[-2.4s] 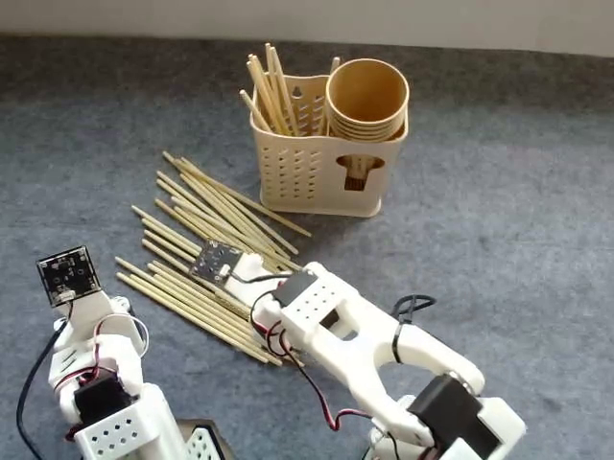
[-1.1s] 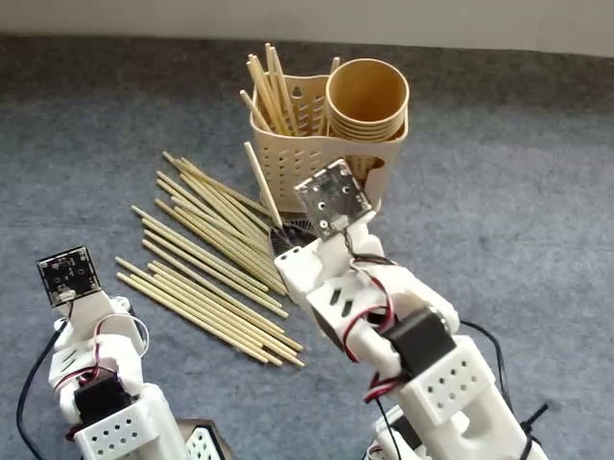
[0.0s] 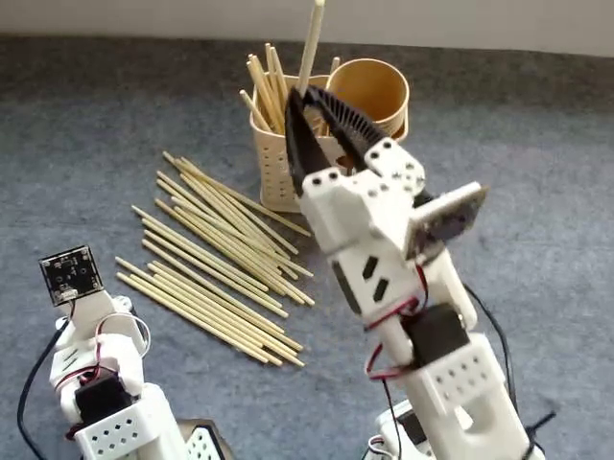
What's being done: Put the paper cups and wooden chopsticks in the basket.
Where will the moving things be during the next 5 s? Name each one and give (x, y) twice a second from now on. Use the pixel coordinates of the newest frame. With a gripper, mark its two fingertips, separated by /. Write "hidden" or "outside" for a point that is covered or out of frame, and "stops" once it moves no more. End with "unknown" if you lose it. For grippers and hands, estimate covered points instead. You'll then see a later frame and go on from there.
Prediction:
wooden chopstick: (300, 98) (310, 79) (318, 69) (316, 104) (316, 152) (285, 150) (277, 149) stops
left gripper: (112, 313)/(119, 311) (112, 313)/(119, 311) (112, 313)/(119, 311) (112, 313)/(119, 311) (112, 313)/(119, 311) (112, 313)/(119, 311) (112, 313)/(119, 311) (109, 311)/(116, 309) (106, 308)/(113, 305) (104, 305)/(112, 302) (108, 299)/(116, 296)
right gripper: (294, 88)/(308, 86) (304, 68)/(318, 67) (312, 59)/(325, 58) (310, 90)/(324, 88) (306, 107)/(331, 98) (298, 121)/(320, 110) (293, 184)/(302, 180) (295, 207)/(301, 205) (298, 218)/(304, 215) (300, 224)/(306, 221) (300, 224)/(306, 221)

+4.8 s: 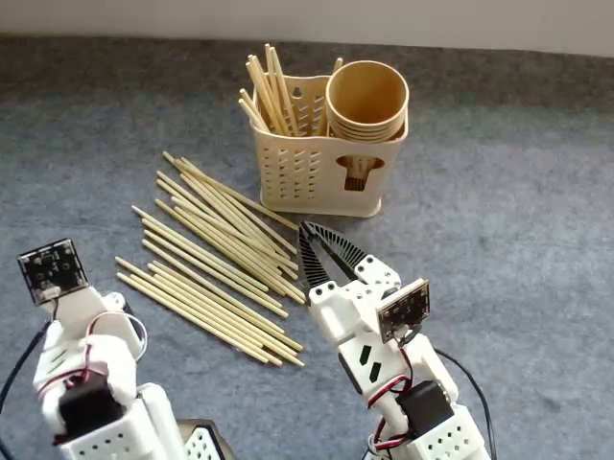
left gripper: (105, 305)/(112, 302) (114, 291)/(122, 288) (120, 295)/(129, 290) (117, 285)/(131, 277) (122, 277)/(142, 265) (134, 287)/(153, 276) (133, 283)/(153, 272) (129, 276)/(151, 265) (131, 281)/(154, 269) (137, 290)/(156, 280) (135, 285)/(154, 275)

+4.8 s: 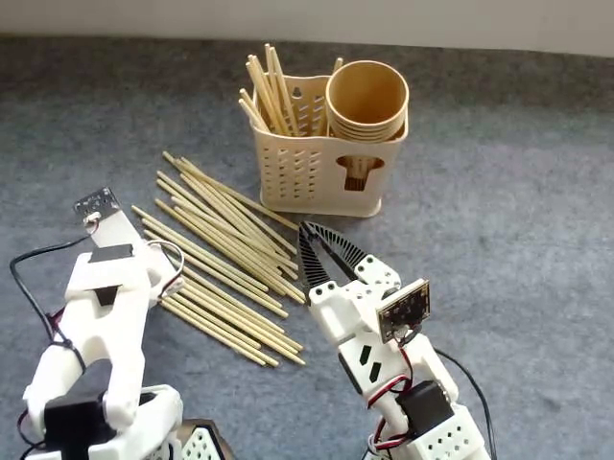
wooden chopstick: (190, 319) (190, 319) (190, 319) (190, 319) (189, 322) (189, 322) (187, 323) (186, 325) (182, 324) (174, 322) (166, 320)
wooden chopstick: (202, 321) (202, 321) (202, 321) (201, 321) (201, 323) (202, 323) (198, 324) (196, 325) (191, 324) (184, 323) (177, 321)
wooden chopstick: (186, 305) (186, 305) (186, 305) (185, 306) (184, 306) (184, 306) (180, 305) (177, 305) (172, 302) (164, 297) (157, 292)
left gripper: (142, 292)/(159, 283) (126, 274)/(146, 264) (133, 282)/(153, 271) (141, 289)/(161, 279) (128, 273)/(150, 262) (131, 282)/(153, 270) (139, 293)/(159, 283) (135, 289)/(155, 280) (134, 284)/(151, 276) (137, 282)/(149, 275) (140, 279)/(147, 274)

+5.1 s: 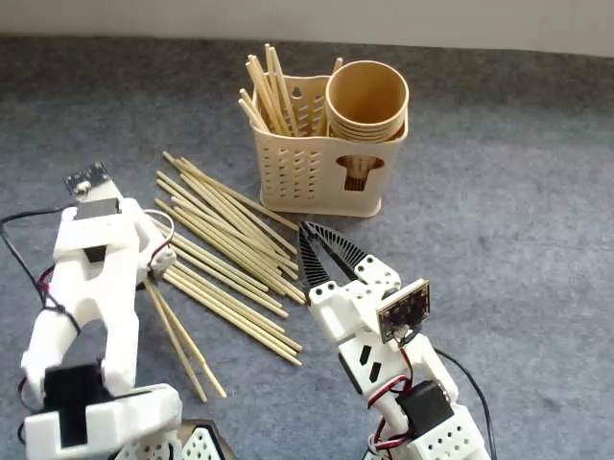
wooden chopstick: (165, 320) (166, 268) (174, 225) (157, 192) (168, 228) stops
wooden chopstick: (176, 321) (179, 259) (172, 191) (161, 144) (162, 100) (210, 66) (227, 32) (250, 30) (260, 65) (265, 100) (274, 127)
wooden chopstick: (155, 291) (162, 237) (158, 174) (149, 130) (153, 90) (201, 58) (223, 27) (253, 41) (265, 83) (271, 119) (277, 139)
left gripper: (140, 279)/(147, 274) (142, 220)/(149, 215) (143, 163)/(150, 158) (134, 118)/(142, 113) (129, 70)/(138, 64) (162, 16)/(172, 12) (181, 1)/(191, 0) (232, 12)/(243, 10) (250, 51)/(263, 50) (254, 90)/(271, 89) (254, 105)/(286, 104)

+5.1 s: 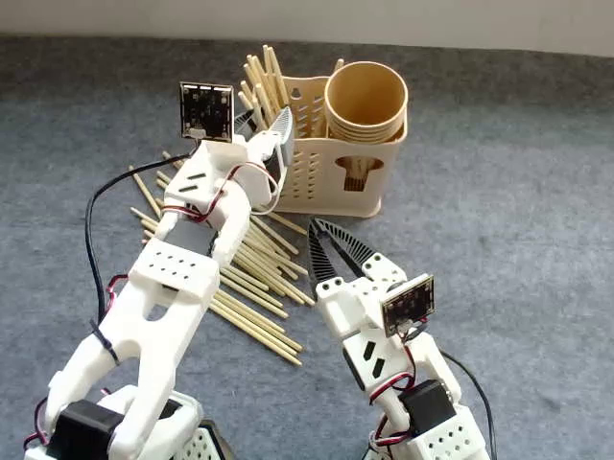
wooden chopstick: (168, 228) (168, 228) (168, 228) (168, 228) (168, 228) (168, 228) (169, 229) (170, 229) (169, 229) (173, 227) (181, 216)
left gripper: (254, 108)/(289, 106) (241, 94)/(270, 94) (147, 141)/(177, 130) (140, 179)/(167, 168) (132, 188)/(158, 176) (127, 192)/(152, 180) (134, 195)/(157, 184) (140, 198)/(161, 189) (140, 196)/(156, 188) (153, 198)/(160, 195) (159, 172)/(167, 169)

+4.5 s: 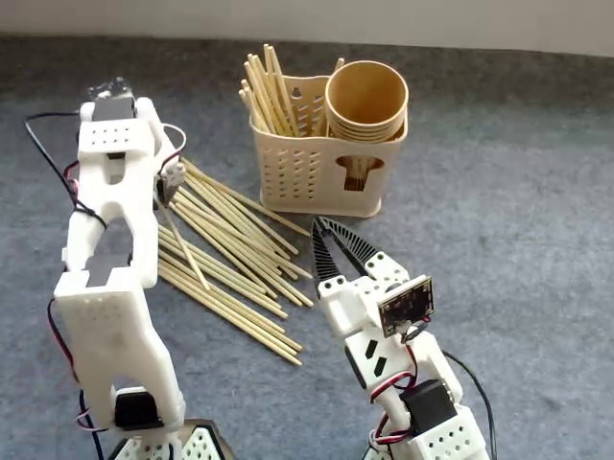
wooden chopstick: (173, 227) (181, 216) (190, 205) (202, 181) (228, 108) (255, 55) (262, 38) (255, 49) (259, 78) (270, 121) (273, 135)
left gripper: (153, 198)/(160, 195) (159, 172)/(167, 169) (166, 146)/(174, 143) (175, 109)/(184, 105) (195, 25)/(205, 21) (225, 2)/(234, 1) (239, 1)/(248, 0) (242, 17)/(251, 15) (235, 50)/(249, 47) (200, 74)/(227, 69) (147, 140)/(176, 132)

